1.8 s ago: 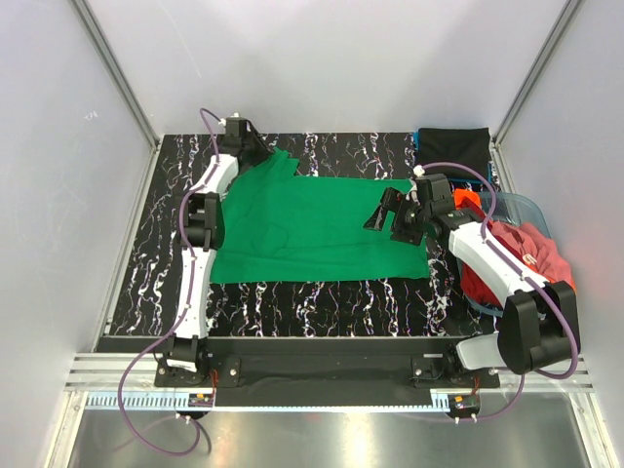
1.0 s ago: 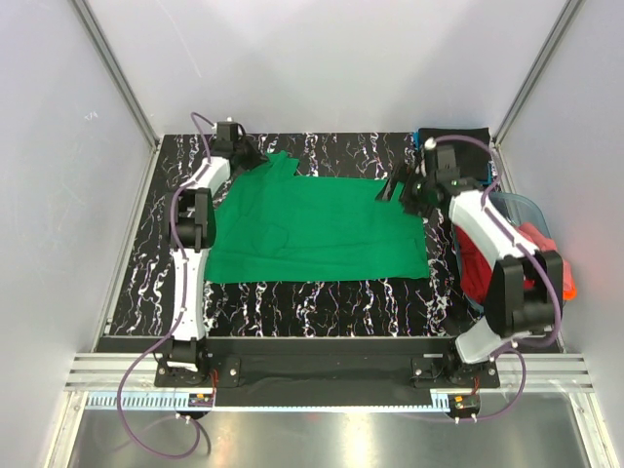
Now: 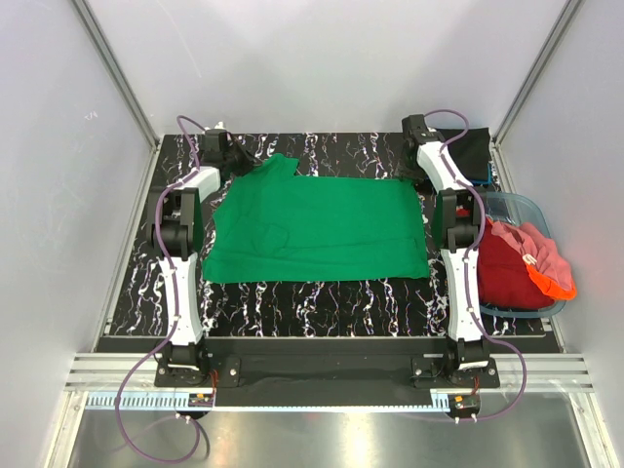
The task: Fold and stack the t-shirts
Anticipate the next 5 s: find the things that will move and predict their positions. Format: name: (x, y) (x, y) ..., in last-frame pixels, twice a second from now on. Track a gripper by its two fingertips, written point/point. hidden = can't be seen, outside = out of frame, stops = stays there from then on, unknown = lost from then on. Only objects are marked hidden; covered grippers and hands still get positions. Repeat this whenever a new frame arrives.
green t-shirt: (314, 225) (314, 225) (315, 227) (316, 240) (317, 245) (318, 244) (313, 242) stops
left gripper: (257, 165)/(258, 162) (252, 159)/(253, 156) (244, 166)/(245, 163) (231, 203)/(233, 200) (233, 242)/(238, 235) (242, 267)/(250, 258) (252, 230)/(258, 222) (269, 185)/(272, 161) (266, 180)/(259, 142) (262, 262)/(249, 222) (256, 294)/(259, 266)
right gripper: (401, 177)/(412, 181) (404, 181)/(411, 184) (405, 186)/(410, 188) (412, 206)/(416, 208) (397, 218)/(414, 224) (377, 224)/(407, 234) (347, 255)/(377, 263) (317, 271)/(348, 275) (307, 243)/(339, 245) (308, 194)/(337, 198) (293, 189)/(316, 198)

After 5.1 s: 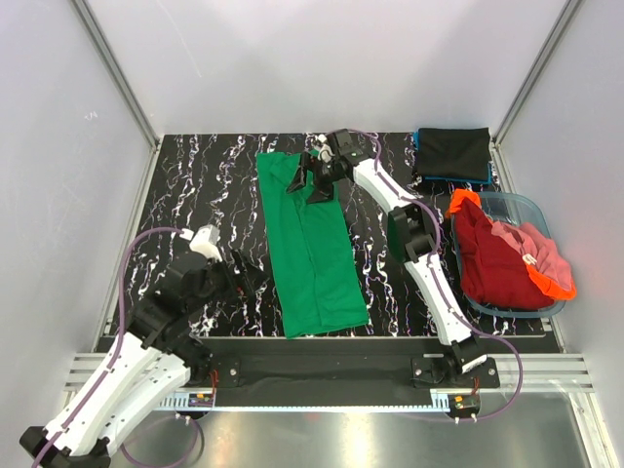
green t-shirt: (312, 245) (323, 224) (324, 222) (324, 222) (324, 222) (324, 222) (324, 222) (324, 222) (319, 240) (316, 224) (315, 212)
left gripper: (253, 297)/(262, 274) (254, 295)/(268, 277) (258, 295)/(270, 279) (262, 306)/(272, 292) (276, 311)/(287, 301) (286, 310)/(295, 302) (289, 309)/(298, 301) (289, 309)/(292, 305) (290, 317)/(293, 313) (281, 274)/(284, 271) (273, 232)/(275, 228)
right gripper: (288, 191)/(308, 202) (310, 171)/(326, 186) (316, 176)/(334, 191) (359, 230)/(382, 240) (360, 282)/(383, 295) (362, 299)/(375, 307) (365, 302)/(370, 305) (365, 302)/(369, 305) (363, 315)/(367, 318) (357, 261)/(360, 265) (355, 216)/(359, 219)

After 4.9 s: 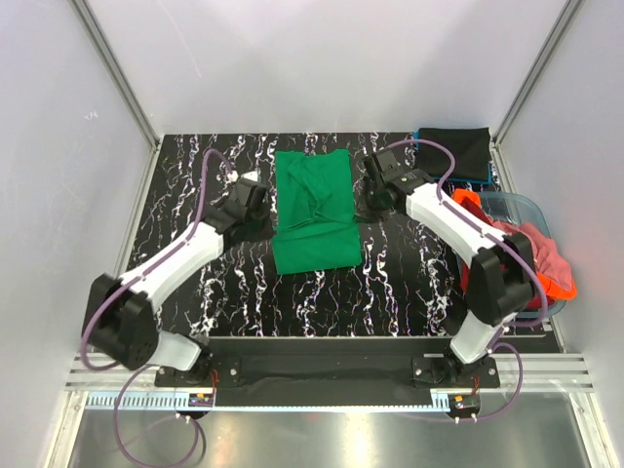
left gripper: (272, 235)/(274, 231) (277, 212)/(280, 208) (256, 209)/(275, 199) (260, 264)/(274, 256) (262, 280)/(276, 271) (263, 287)/(277, 278) (268, 275)/(282, 267) (278, 266)/(288, 258) (280, 265)/(285, 261) (281, 265)/(284, 262) (279, 274)/(282, 271)
right gripper: (356, 217)/(360, 220) (353, 203)/(357, 206) (352, 193)/(373, 207) (363, 237)/(382, 249) (365, 260)/(384, 270) (362, 263)/(380, 273) (354, 259)/(371, 267) (352, 255)/(364, 261) (354, 258)/(360, 261) (355, 259)/(359, 261) (357, 265)/(361, 267)

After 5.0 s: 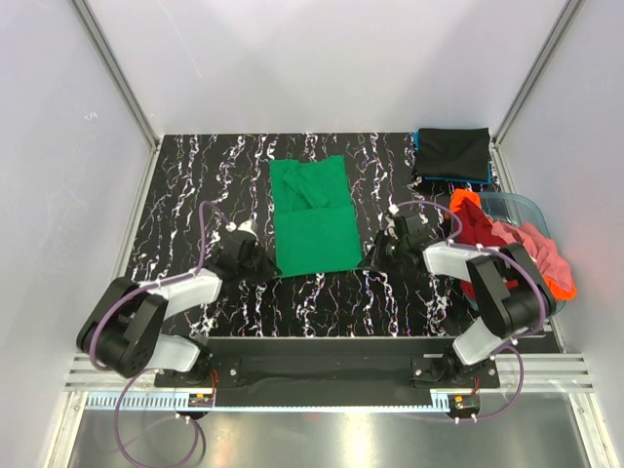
green t-shirt: (314, 216) (323, 250) (331, 261) (331, 255) (331, 249) (331, 246) (326, 247) (296, 258) (285, 262) stops
left gripper: (279, 275)/(282, 272) (284, 310)/(287, 306) (288, 292)/(290, 288) (285, 263)/(287, 259) (282, 234)/(284, 230) (253, 226)/(272, 209) (170, 237)/(187, 182) (116, 222)/(120, 184) (84, 221)/(87, 187) (73, 230)/(77, 191) (100, 229)/(102, 195)
right gripper: (358, 266)/(362, 268) (373, 287)/(377, 290) (389, 277)/(392, 281) (380, 247)/(384, 250) (372, 216)/(375, 219) (364, 206)/(389, 217) (357, 236)/(381, 246) (323, 261)/(345, 268) (313, 263)/(337, 272) (319, 251)/(339, 262) (326, 249)/(338, 256)

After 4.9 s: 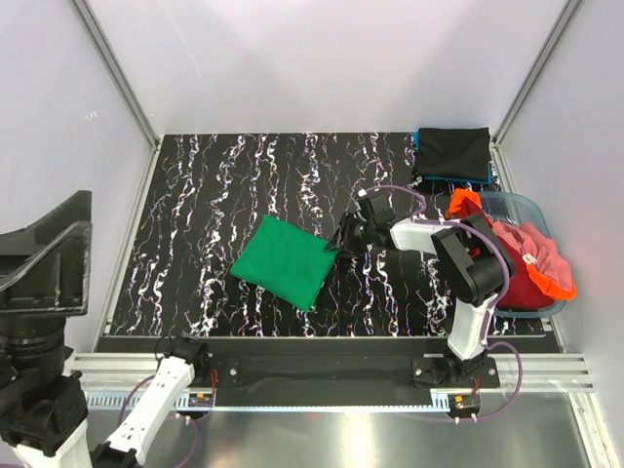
green t-shirt: (285, 262) (285, 262) (347, 220) (401, 175) (434, 139) (431, 140) (447, 135) (451, 140) (453, 147) stops
left gripper: (89, 224)/(91, 192) (176, 263)/(184, 217) (202, 281)/(213, 247) (216, 289)/(228, 262) (215, 287)/(227, 259) (215, 287)/(228, 258) stops
right gripper: (326, 249)/(338, 256) (329, 253)/(334, 255) (375, 198)/(380, 200) (417, 149)/(422, 151) (444, 117)/(449, 119) (449, 116)/(454, 118) (467, 110)/(472, 112) (471, 116)/(476, 118) (471, 124)/(491, 127) (472, 108)/(522, 112) (387, 162)/(421, 168)

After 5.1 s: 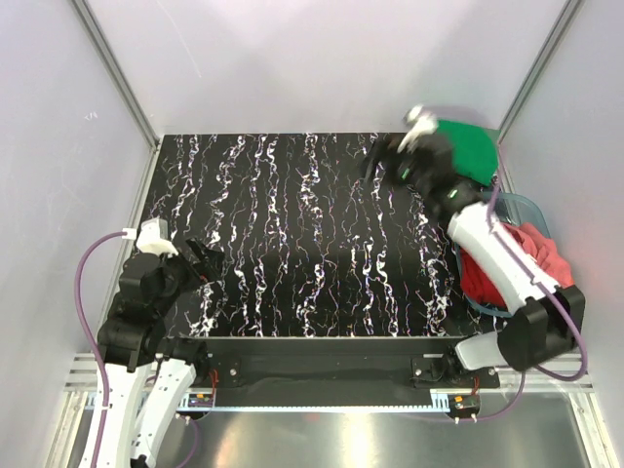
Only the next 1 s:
right gripper: (365, 178)/(393, 185) (353, 261)/(372, 273) (347, 259)/(369, 272)

